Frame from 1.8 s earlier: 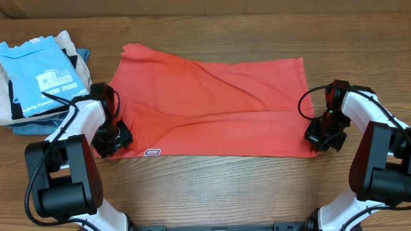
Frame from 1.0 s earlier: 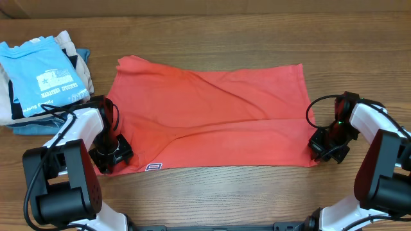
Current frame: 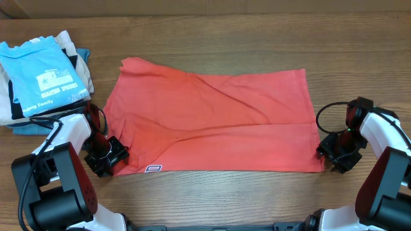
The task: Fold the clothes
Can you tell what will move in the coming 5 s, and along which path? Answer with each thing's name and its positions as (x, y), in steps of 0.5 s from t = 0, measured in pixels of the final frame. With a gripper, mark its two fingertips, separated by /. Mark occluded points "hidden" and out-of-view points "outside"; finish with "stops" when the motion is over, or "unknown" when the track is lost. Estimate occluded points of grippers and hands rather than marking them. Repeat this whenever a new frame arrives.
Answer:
robot's left gripper: (113, 175)/(126, 164) (101, 174)/(121, 157) (105, 157)/(108, 155) (107, 168)/(107, 168) (98, 166)/(98, 166) (101, 174)/(101, 174) (88, 135)/(96, 128) (98, 71)/(116, 65) (117, 57)/(128, 54) (121, 62)/(130, 59) (126, 64)/(128, 63)
robot's right gripper: (319, 160)/(331, 170) (324, 153)/(337, 164) (333, 138)/(346, 150) (332, 139)/(345, 150) (332, 139)/(345, 150) (332, 139)/(346, 150) (331, 124)/(348, 136) (323, 100)/(341, 112) stops

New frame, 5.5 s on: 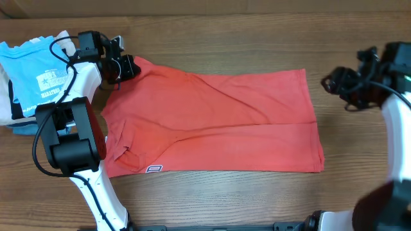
red T-shirt: (208, 121) (208, 121) (208, 121) (208, 121) (208, 121) (208, 122) (209, 129) (209, 137) (209, 139) stops
robot's left gripper: (140, 70)/(140, 70) (144, 72)/(145, 72) (144, 74)/(144, 74) (143, 75)/(143, 75) (142, 74)/(142, 74) (124, 67)/(125, 67) (104, 88)/(104, 88) (110, 112)/(110, 112) (102, 125)/(102, 125) (106, 135)/(106, 135) (109, 145)/(109, 145)
robot's right gripper: (318, 80)/(336, 88) (292, 72)/(309, 77) (296, 69)/(312, 73) (299, 72)/(304, 74) (305, 77)/(305, 77) (322, 77)/(322, 77) (327, 104)/(327, 104) (325, 122)/(326, 122) (326, 132)/(328, 133) (326, 136)/(328, 136) (325, 141)/(327, 142)

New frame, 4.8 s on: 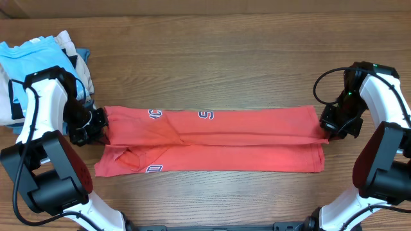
red T-shirt: (210, 141) (210, 141) (210, 141) (210, 141) (211, 141) (211, 141) (210, 141) (220, 138) (223, 136) (205, 138) (201, 139)
robot's left gripper: (109, 144)/(109, 144) (107, 147)/(107, 147) (104, 150)/(108, 147) (102, 146)/(108, 143) (117, 138)/(122, 136) (117, 137)/(122, 135) (116, 137)/(122, 134) (116, 134)/(122, 131) stops
robot's right gripper: (325, 140)/(327, 141) (324, 144)/(326, 145) (324, 145)/(327, 147) (322, 143)/(330, 146) (311, 132)/(327, 139) (304, 141)/(321, 149) (304, 141)/(305, 141) (329, 126)/(329, 126) (305, 117)/(305, 117) (250, 122)/(251, 122) (236, 123)/(236, 123)

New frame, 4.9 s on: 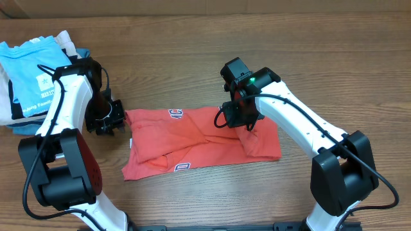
robot's right gripper: (236, 123)/(236, 123) (233, 124)/(234, 123) (222, 130)/(233, 126) (251, 115)/(260, 115) (246, 118)/(255, 118) (226, 106)/(234, 106) (239, 118)/(249, 117) (234, 125)/(245, 123) (238, 122)/(238, 122) (219, 106)/(231, 104) (232, 135)/(244, 133)

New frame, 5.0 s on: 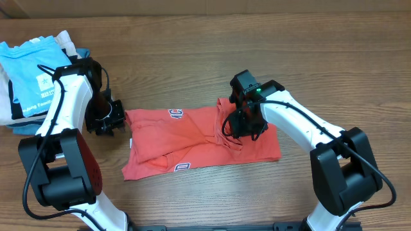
robot's right gripper: (232, 135)/(244, 133) (223, 148)/(236, 144) (229, 154)/(230, 153) (232, 159)/(232, 159) (232, 160)/(235, 158) (222, 134)/(228, 131) (218, 128)/(226, 124) (219, 128)/(228, 124) (225, 128)/(225, 127) (231, 132)/(231, 132) (233, 141)/(233, 141)

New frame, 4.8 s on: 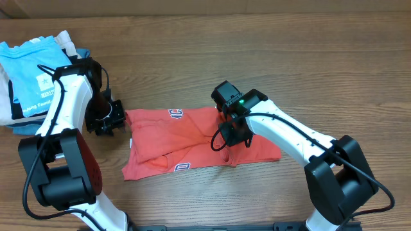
red T-shirt: (202, 137) (202, 137) (202, 137) (202, 137) (202, 137) (203, 137) (203, 137) (193, 136) (154, 128) (167, 127) (179, 129)
robot's left gripper: (114, 135)/(124, 131) (114, 135)/(124, 131) (112, 137)/(126, 132) (113, 136)/(128, 129) (126, 142)/(141, 138) (130, 146)/(146, 142) (139, 146)/(147, 144) (134, 146)/(135, 145) (97, 116)/(98, 115) (144, 107)/(145, 107) (176, 114)/(177, 114)
robot's right gripper: (235, 139)/(235, 138) (217, 138)/(219, 136) (213, 137)/(222, 132) (212, 138)/(227, 129) (209, 114)/(233, 106) (221, 111)/(246, 103) (221, 111)/(246, 103) (228, 105)/(254, 100) (238, 101)/(264, 97) (238, 107)/(264, 103) (237, 108)/(262, 103)

